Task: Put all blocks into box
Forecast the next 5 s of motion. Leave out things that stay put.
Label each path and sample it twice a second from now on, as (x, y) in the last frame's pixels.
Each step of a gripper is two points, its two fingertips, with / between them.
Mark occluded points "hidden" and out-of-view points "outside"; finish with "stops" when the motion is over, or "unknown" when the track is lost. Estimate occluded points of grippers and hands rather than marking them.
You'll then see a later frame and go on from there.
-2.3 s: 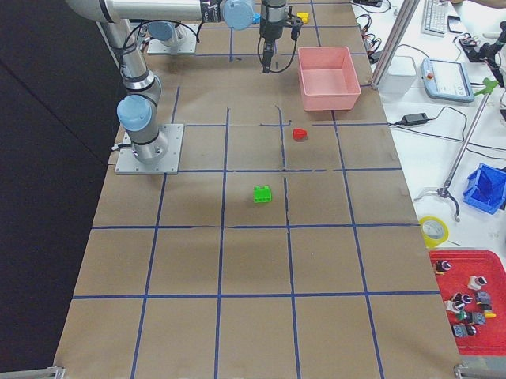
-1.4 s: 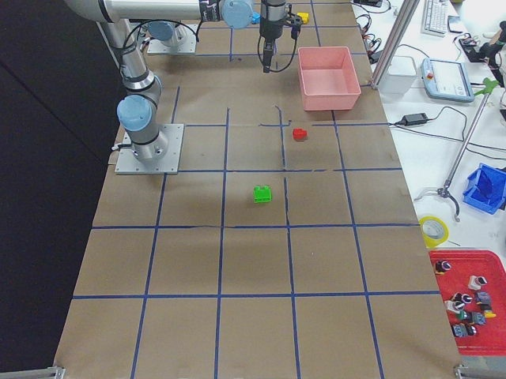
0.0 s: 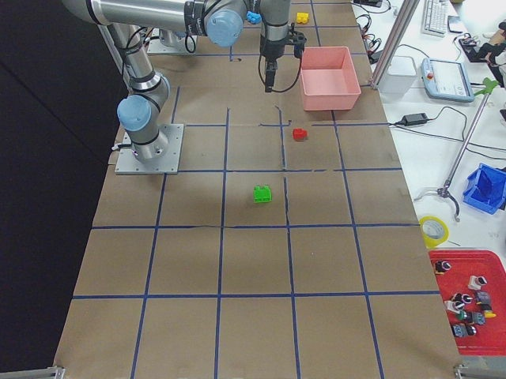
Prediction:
green block: (263, 194) (263, 194) (263, 194) (263, 194) (263, 194) (263, 194) (263, 194) (264, 194) (270, 177) (284, 143) (302, 106)
robot's left gripper: outside outside outside outside outside/(246, 0) (265, 6)/(252, 10) (265, 15)/(253, 19) (264, 18)/(252, 23) (263, 20)/(252, 24) (262, 21)/(254, 24) (267, 9)/(260, 13)
robot's right gripper: (269, 75)/(268, 92) (267, 112)/(265, 131) (260, 137)/(258, 157) (260, 165)/(261, 185) (260, 181)/(260, 201) (260, 185)/(260, 205) (260, 186)/(259, 205) (260, 189)/(260, 202) (265, 176)/(266, 189) (285, 126)/(288, 138) (307, 66)/(311, 78)

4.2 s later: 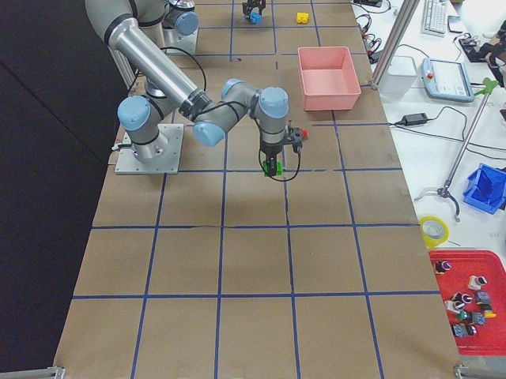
green block: (273, 168) (291, 130) (309, 93) (327, 55) (324, 63) (318, 79) (316, 83) hidden hidden (315, 85) (315, 85)
red block: (300, 134) (300, 134) (300, 134) (300, 134) (300, 134) (300, 134) (300, 134) (300, 134) (300, 134) (300, 134) (303, 122)
blue block: (255, 17) hidden hidden hidden hidden hidden hidden (323, 25) (320, 46) (317, 68) hidden
robot's left gripper: (262, 20)/(252, 24) (262, 19)/(255, 22) (269, 0)/(263, 5) outside outside outside outside/(322, 1) (329, 24)/(331, 31) (328, 50)/(330, 56) (327, 55)/(329, 64) (330, 36)/(334, 46)
robot's right gripper: (269, 162)/(271, 175) (295, 102)/(299, 113) (313, 55)/(318, 66) (324, 48)/(329, 59) (325, 43)/(332, 59) (320, 50)/(327, 68) (306, 81)/(311, 97) (303, 106)/(306, 122) (304, 121)/(306, 136) (299, 127)/(301, 142) (298, 134)/(299, 141)

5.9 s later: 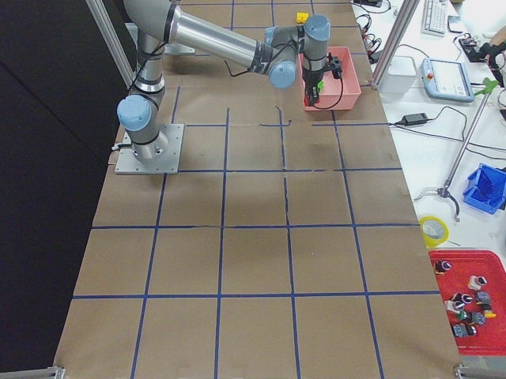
red block: (311, 99) (324, 78) (337, 56) (340, 74) (341, 92) stops
yellow block: (302, 17) (302, 17) (302, 17) hidden hidden hidden (304, 17) hidden hidden hidden (328, 33)
robot's left gripper: outside outside outside (310, 7)/(308, 15) (308, 18)/(306, 25) (304, 19)/(302, 25) (304, 20)/(302, 25) (310, 6)/(308, 11) outside outside (325, 16)/(328, 23)
robot's right gripper: (310, 100)/(311, 106) (331, 63)/(334, 69) (337, 57)/(340, 63) (333, 51)/(339, 67) (322, 50)/(327, 67) (287, 45)/(290, 60) (254, 42)/(256, 57) (246, 42)/(248, 57) (246, 45)/(247, 60) (249, 50)/(249, 65) (251, 52)/(250, 68)

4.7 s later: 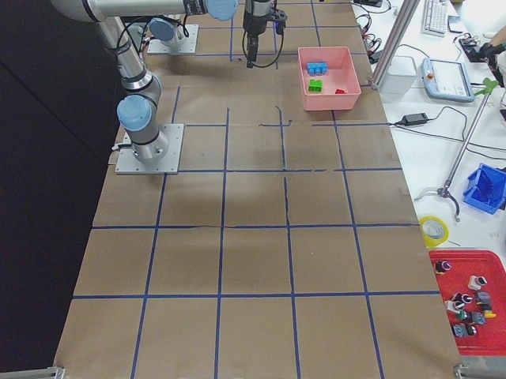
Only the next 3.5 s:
yellow block: hidden (328, 33) (329, 56) (331, 63) (332, 68) (334, 74) stops
robot's left gripper: outside/(323, 3) (327, 30)/(330, 37) (328, 55)/(331, 62) (327, 50)/(332, 60) (316, 18)/(320, 28) outside/(284, 3) outside outside

